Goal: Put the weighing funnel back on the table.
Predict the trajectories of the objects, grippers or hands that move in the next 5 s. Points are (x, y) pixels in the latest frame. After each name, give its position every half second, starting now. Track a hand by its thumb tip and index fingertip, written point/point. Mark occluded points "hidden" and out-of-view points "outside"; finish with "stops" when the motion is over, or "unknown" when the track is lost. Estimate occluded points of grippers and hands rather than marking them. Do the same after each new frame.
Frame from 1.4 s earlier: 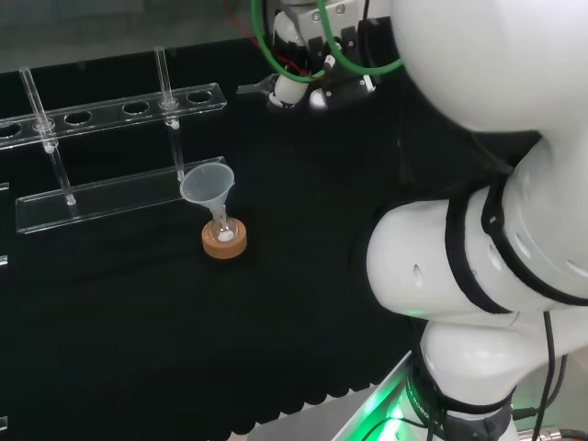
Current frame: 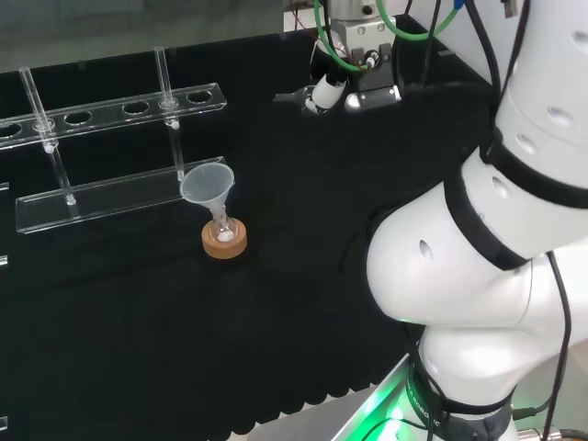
clear glass weighing funnel: (301, 96) (300, 111) (299, 126) (299, 139) (299, 144) (299, 149) (298, 153) (293, 157) (287, 160) stops
robot hand: (311, 108)/(323, 88) (311, 122)/(322, 103) (310, 135)/(321, 118) (310, 146)/(320, 130) (310, 150)/(319, 135) (310, 154)/(318, 140) (307, 158)/(316, 144) (302, 163)/(310, 147) (298, 166)/(302, 148) (293, 160)/(296, 142) (291, 149)/(291, 126)

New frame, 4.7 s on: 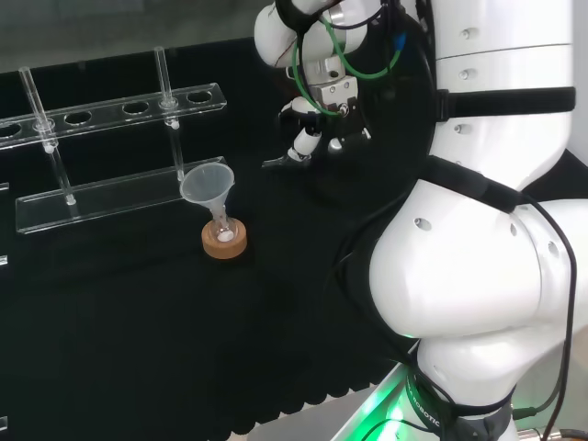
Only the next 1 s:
robot hand: (291, 158)/(294, 140) (291, 142)/(288, 117) (294, 130)/(288, 90)

